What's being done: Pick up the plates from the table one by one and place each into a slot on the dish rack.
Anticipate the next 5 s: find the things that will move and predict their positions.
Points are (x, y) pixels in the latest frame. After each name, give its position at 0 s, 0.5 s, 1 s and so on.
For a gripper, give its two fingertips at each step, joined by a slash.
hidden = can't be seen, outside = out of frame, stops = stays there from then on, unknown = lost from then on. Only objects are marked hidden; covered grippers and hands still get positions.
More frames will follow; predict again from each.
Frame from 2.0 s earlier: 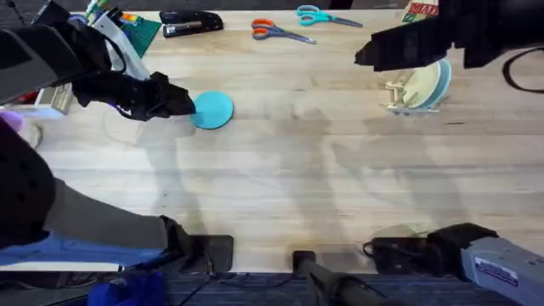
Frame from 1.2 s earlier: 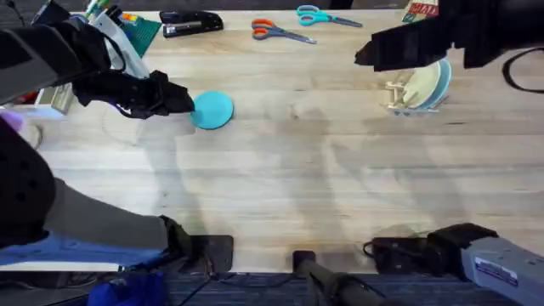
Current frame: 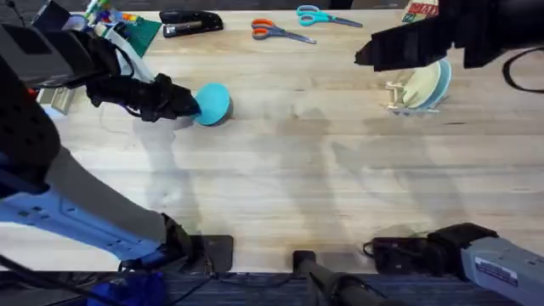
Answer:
teal plate: (212, 104) (218, 95) stops
robot's right gripper: (361, 56)/(401, 43) (354, 60)/(393, 46) (280, 62)/(315, 53) (253, 69)/(286, 67) (231, 78)/(262, 80) (222, 93)/(252, 95) (215, 84)/(246, 88) (215, 84)/(244, 89) (224, 88)/(235, 89) (229, 89)/(229, 89) (228, 91)/(228, 91)

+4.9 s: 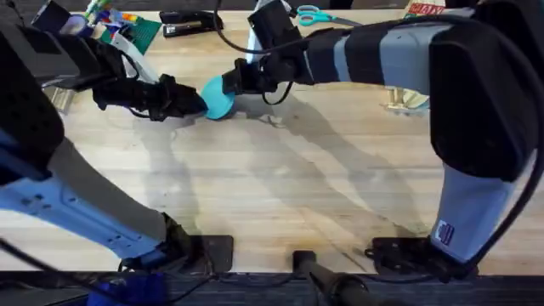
teal plate: (217, 97) (232, 88) (272, 61) (348, 56) (393, 54) (436, 52) (455, 59) (455, 62) stops
robot's left gripper: (203, 107)/(204, 107) (187, 89)/(187, 89) (187, 106)/(187, 106) (184, 90)/(184, 90) (191, 73)/(191, 73) (169, 69)/(222, 81) stops
robot's right gripper: (229, 90)/(229, 90) (240, 79)/(240, 79) (282, 46)/(282, 46) (363, 45)/(363, 45) (430, 29)/(430, 29) (460, 40)/(460, 40) (478, 45)/(478, 45) (479, 48)/(479, 48) (475, 50)/(475, 50) (489, 49)/(489, 49) (473, 53)/(473, 53)

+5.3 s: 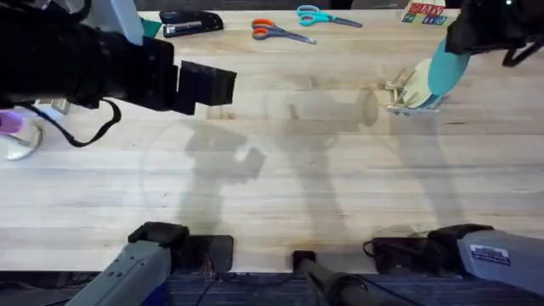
teal plate: (450, 64) (443, 64) (438, 65) (432, 68) (427, 71) (425, 74) (415, 80) (408, 85) stops
robot's right gripper: (466, 49)/(466, 49) (456, 49)/(456, 49) (450, 51)/(450, 51) (446, 50)/(446, 50) (438, 53)/(438, 53) (438, 55)/(438, 55) (428, 63)/(428, 63) (419, 68)/(419, 68) (417, 71)/(417, 71) (420, 71)/(421, 71) (416, 73)/(422, 73)

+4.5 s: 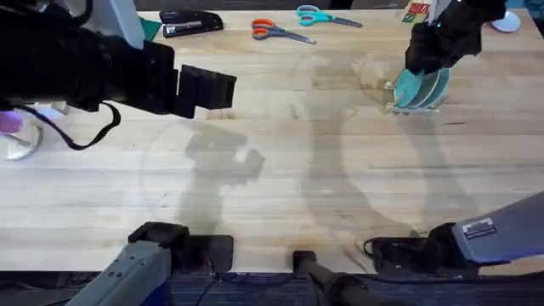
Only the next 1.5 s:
robot's right gripper: (420, 71)/(421, 71) (416, 73)/(422, 73) (430, 60)/(440, 59) (453, 58)/(507, 54)

